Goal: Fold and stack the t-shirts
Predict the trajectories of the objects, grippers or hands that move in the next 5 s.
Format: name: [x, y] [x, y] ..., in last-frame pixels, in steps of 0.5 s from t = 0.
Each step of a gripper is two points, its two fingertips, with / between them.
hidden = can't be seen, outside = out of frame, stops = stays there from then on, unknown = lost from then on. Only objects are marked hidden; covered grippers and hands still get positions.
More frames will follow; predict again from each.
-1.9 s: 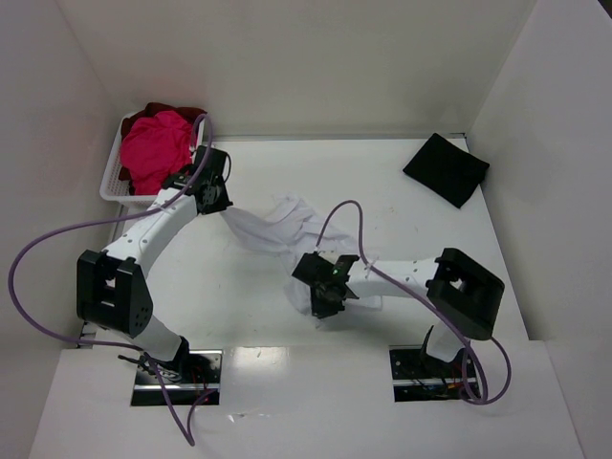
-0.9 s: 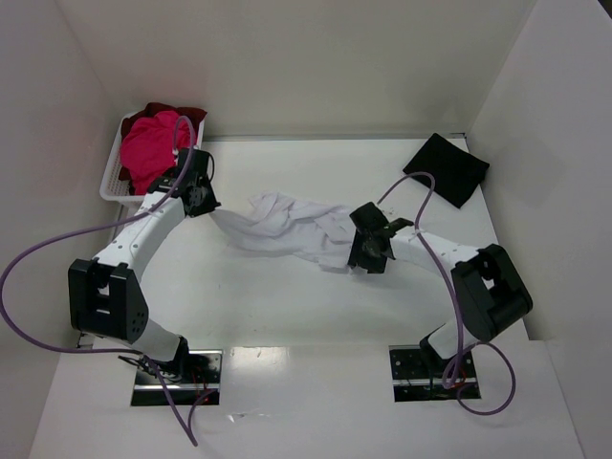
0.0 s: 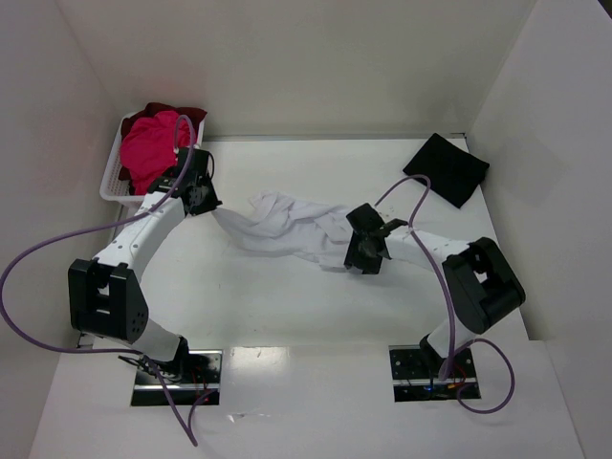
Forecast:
white t-shirt: [305, 231] [304, 229] [299, 222] [295, 184] [292, 166] [303, 218] [310, 262] [313, 255] [311, 234] [306, 230] [304, 237]
robot's left gripper: [211, 207]/[211, 207] [211, 207]/[211, 207] [211, 206]/[211, 206] [188, 131]/[188, 131] [125, 121]/[125, 121] [91, 144]/[91, 144] [194, 183]/[194, 183] [221, 182]/[221, 182] [214, 162]/[214, 162] [211, 156]/[211, 156] [205, 176]/[205, 176]
robot's right gripper: [349, 267]/[363, 272] [347, 260]/[354, 263] [355, 255]/[355, 255] [393, 124]/[393, 124] [454, 90]/[454, 90] [503, 109]/[503, 109] [401, 161]/[401, 161] [382, 172]/[382, 172] [373, 152]/[373, 152] [367, 155]/[367, 155] [372, 172]/[372, 172]

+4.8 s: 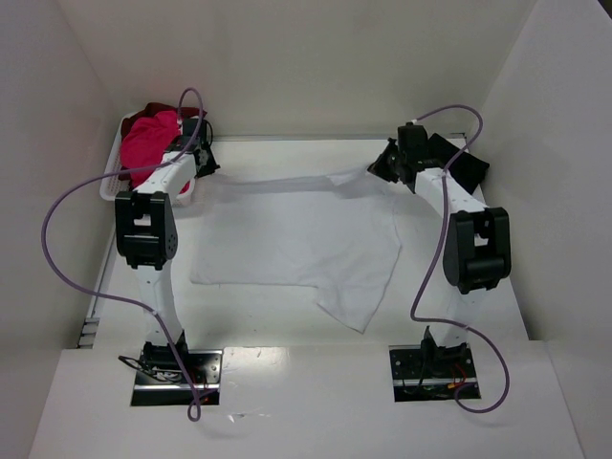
robot's left gripper: [208, 172]/[208, 172] [203, 180]/[203, 180] [203, 187]/[203, 187] [204, 197]/[204, 197] [200, 210]/[206, 207] [214, 192]/[232, 184] [230, 195]/[243, 190] [235, 200]/[244, 197] stops
robot's right gripper: [371, 170]/[371, 170] [376, 186]/[376, 186] [382, 202]/[382, 202] [382, 218]/[382, 218] [376, 218]/[389, 227] [374, 188]/[390, 198] [372, 202]/[383, 208] [383, 208]/[383, 208] [375, 202]/[392, 211] [383, 209]/[385, 210] [388, 212]/[388, 212]

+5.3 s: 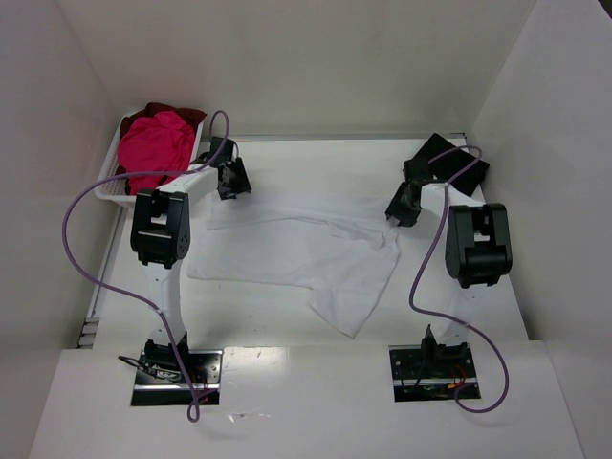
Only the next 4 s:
white t-shirt: [302, 246] [301, 246] [302, 244] [304, 238] [308, 223] stops
robot's left gripper: [235, 197]/[249, 192] [230, 195]/[238, 193] [227, 198]/[227, 198] [228, 200]/[228, 200] [231, 186]/[231, 186] [227, 179]/[238, 176] [202, 171]/[232, 162] [200, 252]/[226, 236] [193, 265]/[215, 247]
robot's right gripper: [390, 219]/[400, 224] [394, 195]/[394, 195] [381, 206]/[381, 206] [379, 193]/[379, 193] [385, 173]/[385, 173] [386, 163]/[388, 164] [385, 167]/[410, 178] [375, 225]/[398, 241] [372, 241]/[393, 259]

